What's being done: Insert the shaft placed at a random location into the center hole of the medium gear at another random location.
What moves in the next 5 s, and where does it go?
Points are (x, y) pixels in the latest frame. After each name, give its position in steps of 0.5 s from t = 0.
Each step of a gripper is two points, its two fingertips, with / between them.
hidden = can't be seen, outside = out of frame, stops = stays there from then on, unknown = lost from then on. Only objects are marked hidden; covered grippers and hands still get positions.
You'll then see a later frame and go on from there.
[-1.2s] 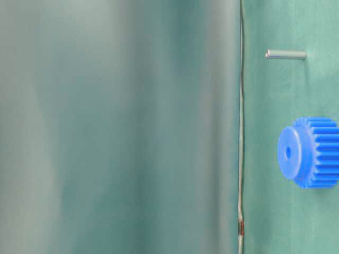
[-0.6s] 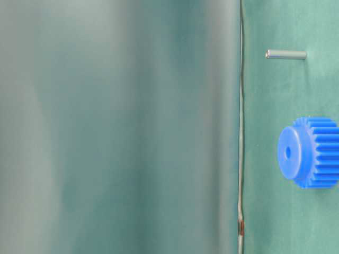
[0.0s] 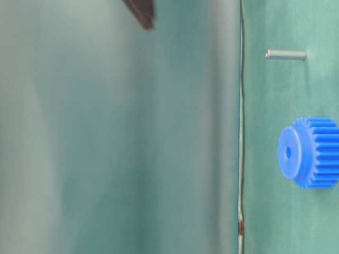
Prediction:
metal shaft: (286, 55) (286, 55) (286, 55) (286, 55) (286, 55) (247, 61) (240, 77) (247, 130) (262, 147) (268, 149) (264, 149)
black robot gripper: (149, 28)/(152, 21) (228, 53)/(219, 49) (269, 58)/(255, 53) (274, 59)/(264, 54) (272, 60)/(268, 56) (231, 66)/(229, 63) (224, 83)/(221, 79) (228, 135)/(225, 131) (243, 152)/(240, 148) (249, 155)/(246, 150) (245, 155)/(242, 151)

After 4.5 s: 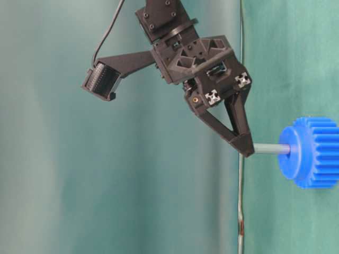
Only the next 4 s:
metal shaft: (268, 149) (264, 149) (260, 150) (256, 151) (261, 153) (266, 155) (274, 154) (297, 152) (301, 152)
black robot gripper: (249, 155)/(246, 150) (245, 155)/(242, 151) (241, 156)/(239, 152) (237, 157)/(235, 153) (242, 160)/(240, 156) (247, 162)/(245, 158) (255, 161)/(252, 157) (279, 160)/(276, 155) (284, 159)/(280, 155)

